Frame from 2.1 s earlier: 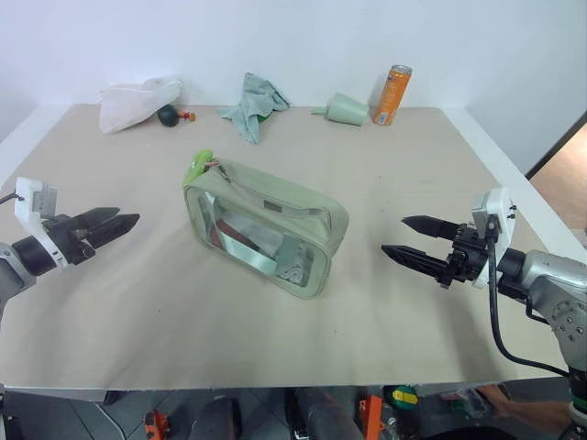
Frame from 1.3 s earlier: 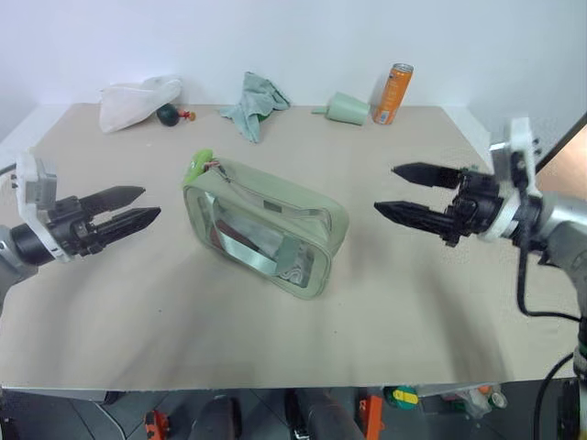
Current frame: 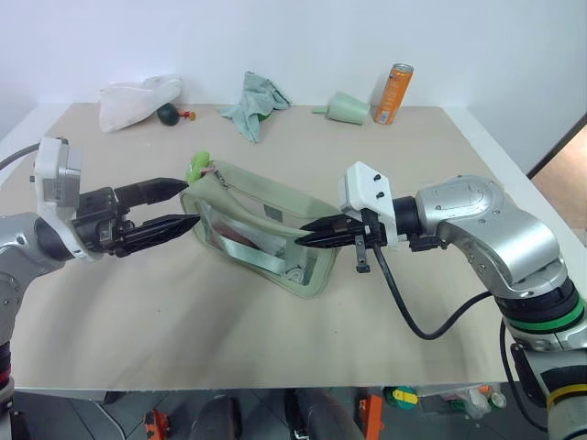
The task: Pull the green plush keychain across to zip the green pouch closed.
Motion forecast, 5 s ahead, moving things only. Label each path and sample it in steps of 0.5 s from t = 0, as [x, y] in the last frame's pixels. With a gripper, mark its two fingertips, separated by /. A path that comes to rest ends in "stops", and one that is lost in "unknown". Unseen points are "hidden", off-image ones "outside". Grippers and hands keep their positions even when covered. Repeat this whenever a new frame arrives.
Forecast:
green pouch with clear window: [262, 228] [275, 230] [285, 225] [290, 226] stops
green plush ring keychain: [198, 170] [193, 191] [198, 209] [204, 209] [204, 208] [204, 207] [205, 208] [208, 202] [223, 180] [248, 185] [262, 191]
left gripper: [189, 184]/[201, 217] [176, 175]/[188, 205] [180, 175]/[190, 205] [195, 171]/[204, 202] [199, 173]/[208, 201] [202, 175]/[212, 201] [184, 191]/[199, 203] [197, 198]/[208, 205] [212, 168]/[219, 172] [236, 167]/[248, 180] [222, 158]/[233, 175]
right gripper: [299, 228]/[293, 241] [328, 208]/[324, 221] [336, 194]/[333, 212] [346, 167]/[349, 215] [355, 184]/[352, 216] [363, 202]/[355, 217] stops

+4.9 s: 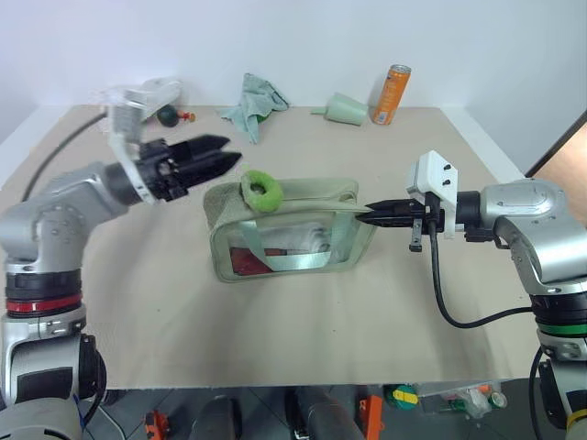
green pouch with clear window: [290, 228] [291, 228] [289, 228] [289, 227] [289, 226] [293, 227] [294, 228] [295, 228] [297, 226] stops
green plush ring keychain: [261, 191] [263, 191] [260, 191] [260, 191] [260, 191] [263, 194] [265, 195] [264, 191] [346, 142] [425, 199] [397, 233]
left gripper: [230, 139]/[242, 155] [189, 233]/[198, 253] [216, 231]/[229, 252] [219, 232]/[228, 245] [221, 233]/[228, 238] [224, 235]/[231, 239] [226, 236]/[233, 239] [227, 236]/[234, 239] [228, 236]/[236, 239] [234, 238]/[242, 242] [226, 227]/[237, 236]
right gripper: [364, 205]/[355, 217] [364, 205]/[355, 216] [363, 205]/[353, 217] [373, 186]/[362, 208] [383, 167]/[371, 198] [310, 176]/[306, 217] [269, 176]/[270, 220] [268, 192]/[268, 207] [343, 137]/[340, 151] [424, 195]/[420, 204] [410, 195]/[399, 217]

